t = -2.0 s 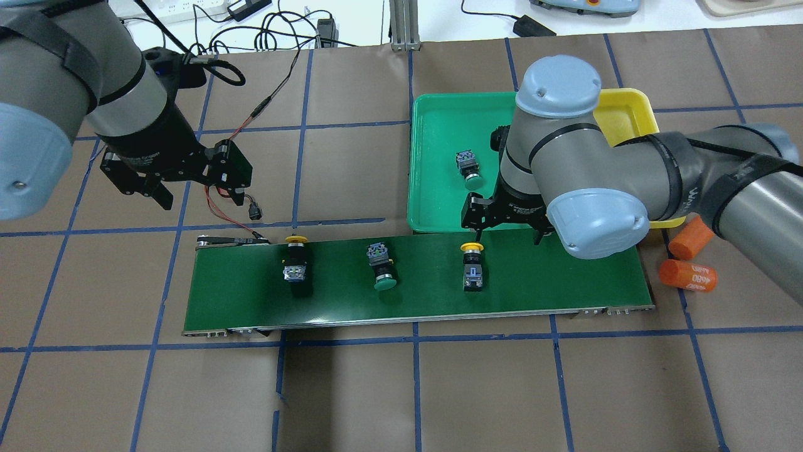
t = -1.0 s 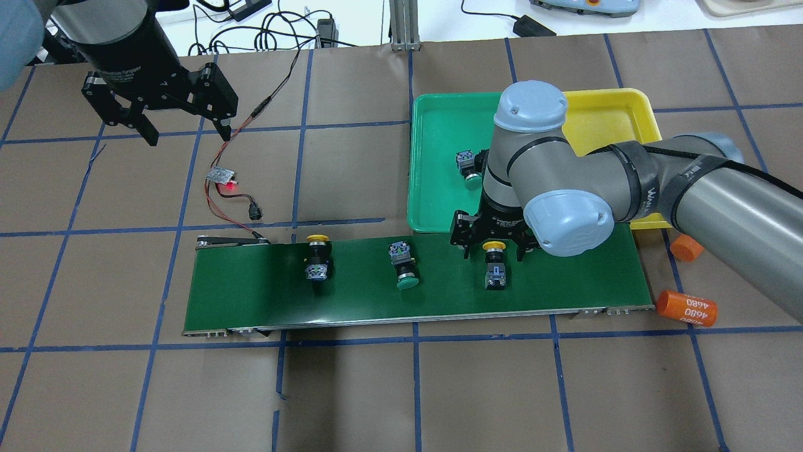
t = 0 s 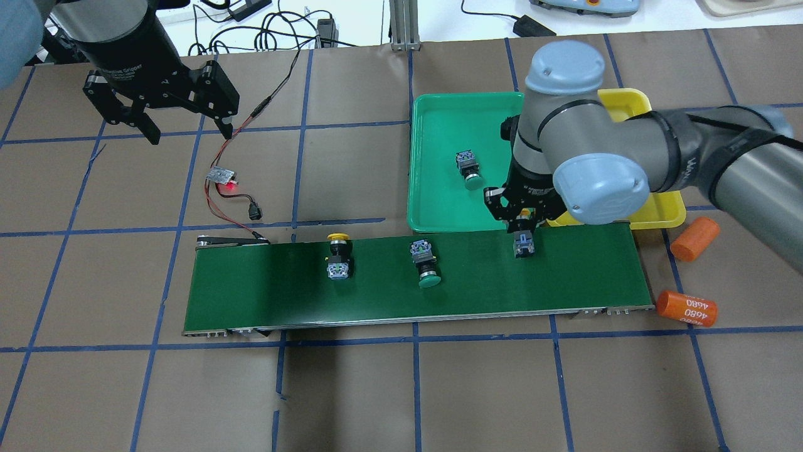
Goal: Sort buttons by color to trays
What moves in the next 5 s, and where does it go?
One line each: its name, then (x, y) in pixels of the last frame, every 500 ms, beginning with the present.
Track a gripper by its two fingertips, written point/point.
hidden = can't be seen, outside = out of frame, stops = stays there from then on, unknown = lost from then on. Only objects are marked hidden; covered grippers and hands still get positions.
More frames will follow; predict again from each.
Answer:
yellow push button: (523, 235) (574, 162) (584, 154) hidden hidden hidden hidden hidden hidden hidden hidden
green push button: (425, 264) (436, 263) (448, 261) (460, 261) (471, 260) (482, 259) (492, 258) (503, 257) (511, 258) (519, 250) (519, 212)
yellow push button: (338, 256) (350, 255) (361, 254) (372, 253) (383, 253) (394, 252) (404, 251) (414, 251) (425, 250) (434, 250) (444, 249)
robot's right gripper: (515, 222)/(533, 223) (570, 146)/(588, 148) (577, 137)/(600, 138) (578, 126)/(630, 129) (556, 165)/(617, 169) (509, 210)/(565, 210) (488, 231)/(541, 229) (485, 240)/(535, 238) (488, 248)/(531, 246) (501, 246)/(523, 245) (511, 199)/(533, 198)

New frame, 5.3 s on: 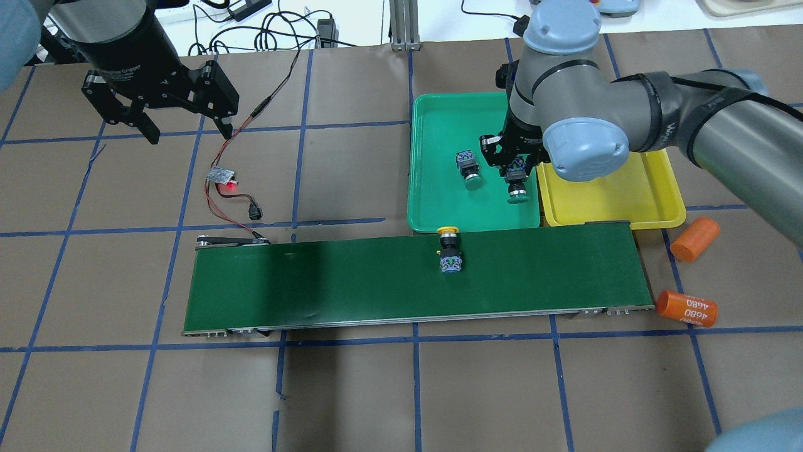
yellow push button: (449, 249) (459, 249) (468, 248) (478, 247) (488, 246) (499, 246) (508, 246) (517, 244) (531, 211) (548, 158) (563, 140)
robot's right gripper: (505, 172)/(526, 171) (493, 167)/(522, 166) (501, 160)/(553, 157) (515, 204)/(574, 201) (509, 225)/(566, 223) (499, 237)/(553, 235) (493, 244)/(543, 242) (506, 253)/(532, 252) (517, 218)/(541, 218) (543, 147)/(565, 148) (554, 143)/(575, 144)

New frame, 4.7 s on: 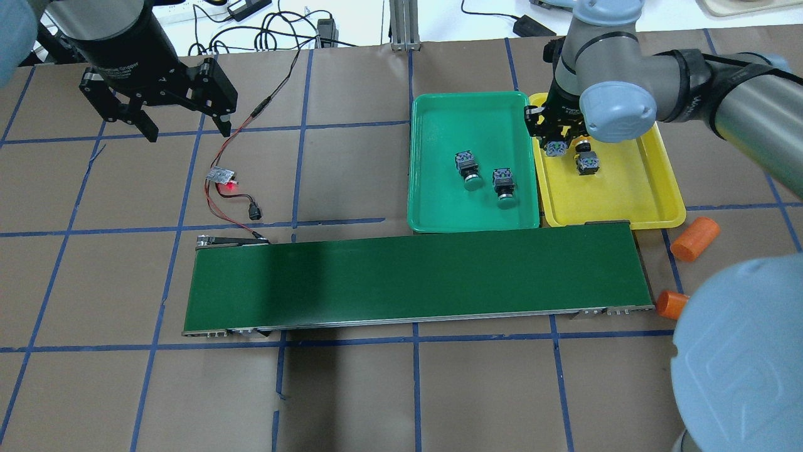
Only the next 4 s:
yellow push button: (555, 137) (566, 143) (562, 156) stops
robot's right gripper: (545, 142)/(567, 143) (560, 144)/(581, 145) (548, 133)/(594, 136) (564, 126)/(621, 130) (561, 156)/(629, 162) (563, 178)/(632, 183) (569, 177)/(638, 182) stops

